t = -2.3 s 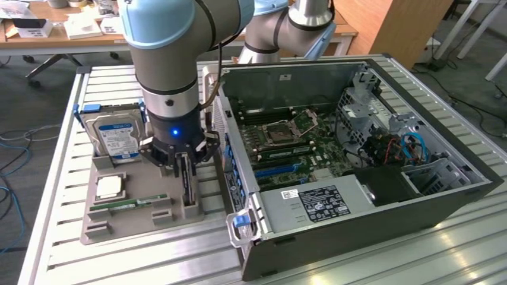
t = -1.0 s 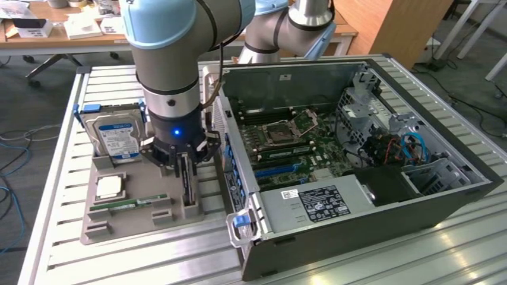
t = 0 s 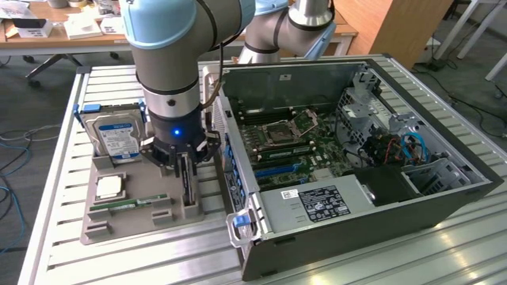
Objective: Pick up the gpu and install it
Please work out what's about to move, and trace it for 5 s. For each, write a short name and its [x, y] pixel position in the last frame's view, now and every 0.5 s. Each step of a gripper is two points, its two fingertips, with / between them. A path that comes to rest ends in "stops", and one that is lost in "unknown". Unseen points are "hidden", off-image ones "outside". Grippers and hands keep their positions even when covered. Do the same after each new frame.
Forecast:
graphics card: [187, 179] [187, 179] [187, 179] [188, 179] [188, 179] [188, 179] [187, 177] [186, 169] [185, 162] [184, 156] [183, 148]
gripper: [195, 170]/[180, 171] [194, 170]/[181, 171] [192, 170]/[184, 171] [192, 170]/[184, 171] [192, 170]/[184, 171] [192, 170]/[184, 171] [192, 170]/[184, 171] [191, 160]/[182, 161] [190, 154]/[181, 155] [189, 148]/[180, 149] [189, 141]/[179, 142]

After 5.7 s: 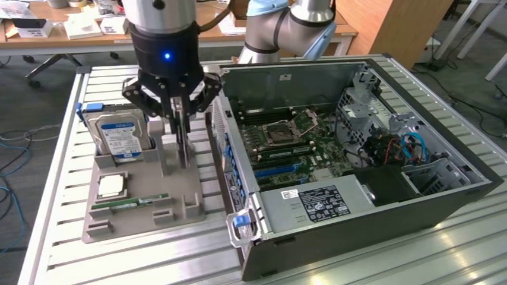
graphics card: [181, 134] [180, 123] [178, 112] [177, 102] [176, 98] [177, 96] [185, 95] [196, 94] [210, 93] [225, 92] [240, 91]
gripper: [187, 129]/[177, 130] [186, 119]/[175, 120] [185, 108]/[173, 109] [183, 97]/[172, 98] [183, 94]/[171, 95] [184, 94]/[172, 95] [190, 93]/[178, 94] [201, 92]/[189, 93] [213, 91]/[202, 92] [228, 90]/[217, 91] [242, 89]/[232, 89]

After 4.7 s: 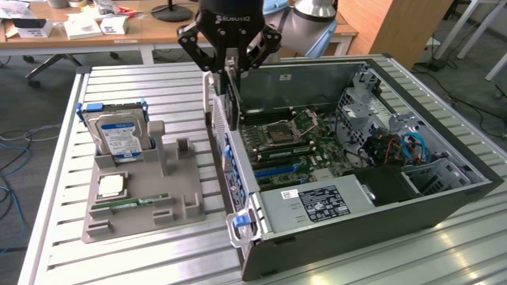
graphics card: [231, 92] [246, 91] [261, 90] [274, 89] [287, 88] [299, 87] [310, 86] [321, 84] [331, 83] [337, 81] [343, 80]
gripper: [233, 89]/[223, 90] [248, 88]/[237, 89] [261, 87]/[251, 88] [275, 86]/[265, 86] [288, 85]/[278, 85] [300, 83]/[291, 84] [312, 82]/[303, 83] [324, 81]/[315, 82] [334, 80]/[326, 81] [342, 80]/[333, 80] [348, 79]/[340, 80]

